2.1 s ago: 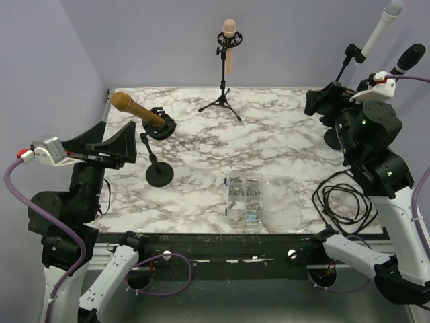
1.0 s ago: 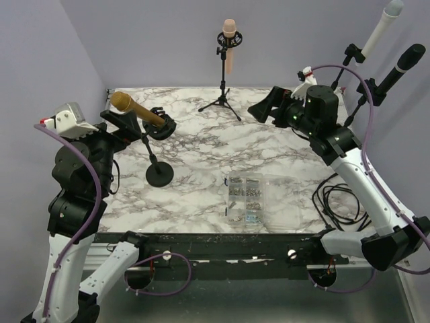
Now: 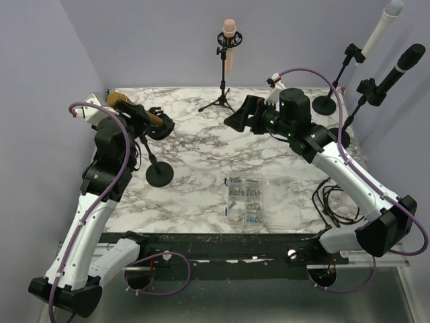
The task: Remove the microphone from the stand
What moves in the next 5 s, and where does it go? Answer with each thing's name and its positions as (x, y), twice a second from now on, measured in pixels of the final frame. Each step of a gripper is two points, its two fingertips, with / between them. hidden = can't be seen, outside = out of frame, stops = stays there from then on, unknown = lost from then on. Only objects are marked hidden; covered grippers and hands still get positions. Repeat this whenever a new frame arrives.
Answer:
gold microphone: (138, 112) (128, 104) (138, 98) (180, 112) (203, 131) (206, 130) (239, 117) (264, 128) (263, 133) (262, 138) (261, 139)
robot's left gripper: (126, 116)/(139, 105) (121, 102)/(128, 97) (120, 93)/(127, 90) (188, 106)/(193, 108) (204, 121)/(207, 122) (203, 122)/(214, 125) (167, 121)/(189, 125) (138, 138)/(166, 139) (132, 136)/(160, 132) (129, 142)/(154, 132) (131, 142)/(148, 129)
robot's right gripper: (226, 121)/(243, 122) (226, 121)/(244, 122) (225, 122)/(243, 122) (213, 141)/(222, 135) (208, 150)/(211, 139) (206, 142)/(207, 140) (235, 126)/(241, 126) (261, 134)/(268, 135) (262, 140)/(268, 140) (260, 144)/(267, 144) (259, 144)/(265, 144)

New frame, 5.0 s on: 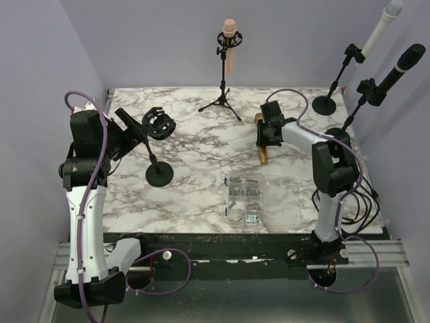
black round-base stand with shock mount: (157, 147) (157, 147) (157, 147) (157, 147) (156, 147) (155, 154) (155, 156) (156, 156) (152, 156) stops
robot's left gripper: (131, 143)/(148, 129) (138, 146)/(152, 134) (133, 139)/(145, 127) (137, 136)/(143, 129) (137, 136)/(142, 131) (142, 147)/(145, 144) (139, 155)/(146, 146) (135, 162)/(152, 151) (117, 140)/(140, 128) (151, 113)/(174, 111) (156, 120)/(179, 122)
robot's right gripper: (259, 144)/(265, 144) (253, 146)/(270, 146) (251, 145)/(270, 145) (251, 143)/(270, 144) (251, 143)/(270, 143) (251, 143)/(270, 143) (251, 143)/(269, 143) (250, 144)/(269, 144) (250, 142)/(270, 142) (254, 138)/(274, 139) (246, 117)/(265, 119)

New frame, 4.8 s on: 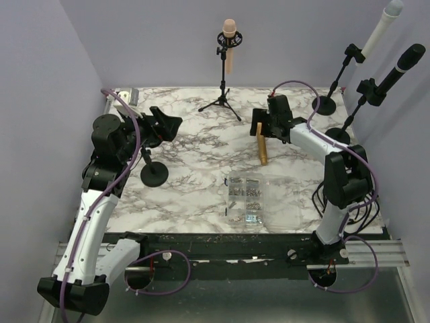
peach microphone: (230, 46) (230, 46) (230, 46) (230, 46) (236, 50) (201, 92) (199, 107) (199, 112) stops
black tripod stand with shock mount: (224, 76) (224, 76) (224, 76) (224, 76) (221, 80) (198, 123) (196, 138) (196, 141) stops
robot's left gripper: (159, 116)/(181, 118) (155, 119)/(177, 123) (157, 121)/(180, 124) (158, 121)/(180, 123) (156, 120)/(179, 123) (151, 119)/(174, 121) (141, 124)/(164, 121) (157, 163)/(176, 158) (178, 179)/(191, 171) (183, 166)/(196, 160) (190, 157)/(200, 153)
robot's right gripper: (252, 131)/(272, 133) (237, 80)/(256, 83) (219, 82)/(234, 79) (215, 74)/(223, 71) (215, 77)/(216, 77) (190, 121)/(192, 120) (189, 141)/(191, 140) (189, 151)/(198, 143) (210, 153)/(227, 141) (230, 162)/(248, 152) (234, 162)/(251, 151)

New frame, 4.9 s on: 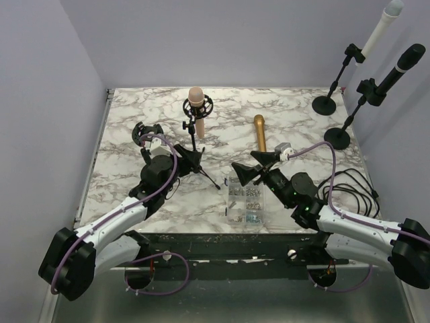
peach microphone: (198, 112) (198, 112) (198, 111) (191, 113) (184, 114) (191, 116) (193, 117) (193, 117) (192, 116) (190, 115) (189, 113)
robot's left gripper: (189, 157)/(200, 153) (192, 157)/(199, 153) (197, 155)/(198, 154) (199, 158)/(200, 156) (197, 159)/(197, 157) (198, 165)/(198, 159) (183, 176)/(190, 166) (149, 147)/(167, 146) (148, 148)/(169, 150) stops
robot's right gripper: (233, 161)/(251, 151) (234, 162)/(252, 151) (234, 162)/(252, 152) (234, 162)/(252, 151) (233, 163)/(251, 152) (227, 166)/(245, 154) (210, 158)/(222, 162) (199, 165)/(203, 174) (193, 163)/(195, 167) (192, 162)/(194, 165) (187, 160)/(192, 161)

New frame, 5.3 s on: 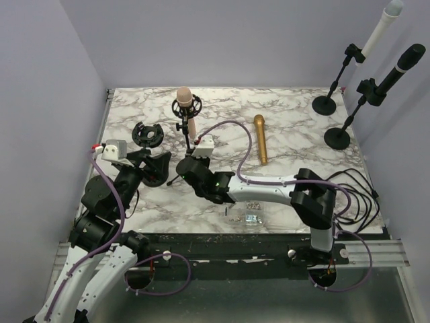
peach microphone: (187, 112) (192, 118) (190, 133) (187, 132) (187, 132) (186, 129) (183, 124) (182, 123) (185, 129) stops
black tripod stand with shock mount: (189, 140) (194, 144) (196, 152) stops
robot's left gripper: (147, 149)/(169, 151) (141, 150)/(164, 151) (139, 150)/(162, 150) stops
robot's right gripper: (188, 159)/(193, 159) (196, 158)/(201, 156) (192, 163)/(213, 153) (187, 137)/(211, 127) (173, 131)/(195, 121) (179, 129)/(191, 123) (174, 115)/(186, 110) (177, 121)/(188, 115) (179, 124)/(190, 119) (177, 126)/(192, 119) (177, 128)/(193, 120)

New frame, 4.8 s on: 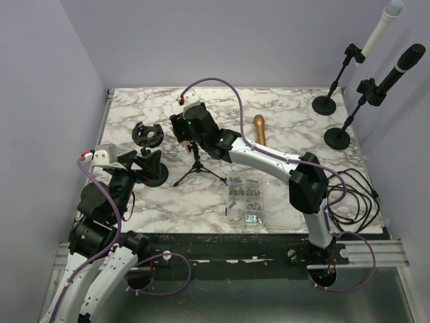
peach microphone: (186, 131) (186, 131) (186, 131) (186, 129) (192, 115) (223, 83) hidden (249, 124) (250, 135) (249, 145) (249, 145)
robot's right gripper: (176, 128)/(194, 120) (176, 128)/(193, 120) (175, 127)/(194, 119) (179, 124)/(190, 119) (176, 114)/(189, 109) (188, 74)/(204, 69) (236, 79)/(252, 77) (245, 96)/(258, 94) (242, 115)/(254, 113) (239, 124)/(250, 123) (239, 126)/(249, 126)

